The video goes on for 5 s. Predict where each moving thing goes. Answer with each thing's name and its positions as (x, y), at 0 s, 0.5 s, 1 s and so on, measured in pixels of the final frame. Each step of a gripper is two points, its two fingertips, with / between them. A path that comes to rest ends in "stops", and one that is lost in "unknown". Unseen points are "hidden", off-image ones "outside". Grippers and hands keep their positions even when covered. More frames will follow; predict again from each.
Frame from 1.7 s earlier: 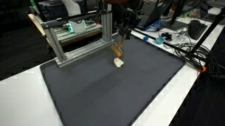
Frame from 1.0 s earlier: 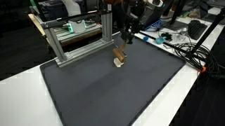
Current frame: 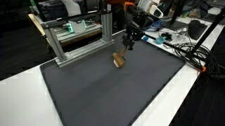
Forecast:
wooden dough roller: (120, 58) (119, 58) (116, 58) (113, 59) (113, 59) (114, 58) (115, 57) (122, 56) (130, 53) (133, 47) (128, 46)
gripper: (130, 45)/(127, 42) (130, 45)/(127, 42) (128, 46)/(126, 43) (126, 48)/(124, 44) (124, 48)/(122, 44) (129, 42)/(126, 38) (126, 46)/(124, 42) (134, 44)/(130, 40) (136, 44)/(133, 40) (145, 26)/(142, 23) (132, 28)/(131, 25)

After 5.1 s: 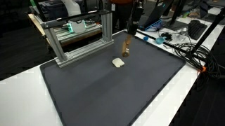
wooden dough roller: (127, 47) (126, 50) (123, 56) (120, 59) (119, 59) (114, 57) (117, 54) (122, 46) (123, 54) (122, 52) (123, 55)
gripper: (132, 28)/(132, 25) (130, 34)/(132, 31) (126, 42)/(130, 39) (123, 47)/(128, 44) (122, 48)/(126, 45) (118, 48)/(122, 45) (118, 45)/(123, 42) (122, 29)/(128, 26) (121, 38)/(129, 37) (122, 37)/(129, 36) (121, 41)/(129, 40)

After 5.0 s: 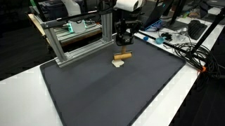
wooden dough roller: (123, 55) (119, 59) (118, 58) (117, 56) (117, 54) (113, 47) (107, 38) (103, 33) (105, 31) (106, 29) (102, 28)
gripper: (121, 41)/(129, 40) (116, 47)/(124, 47) (116, 47)/(124, 47) (116, 47)/(123, 47) (116, 46)/(122, 46) (115, 29)/(122, 28) (115, 11)/(122, 10) (95, 14)/(101, 13) (101, 15)/(107, 14) (100, 8)/(107, 7) (97, 7)/(103, 6)

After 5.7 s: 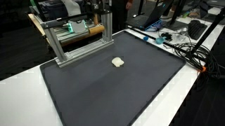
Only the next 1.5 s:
gripper: (91, 9)/(97, 9) (85, 8)/(97, 7) (84, 8)/(97, 6) (87, 7)/(99, 4)

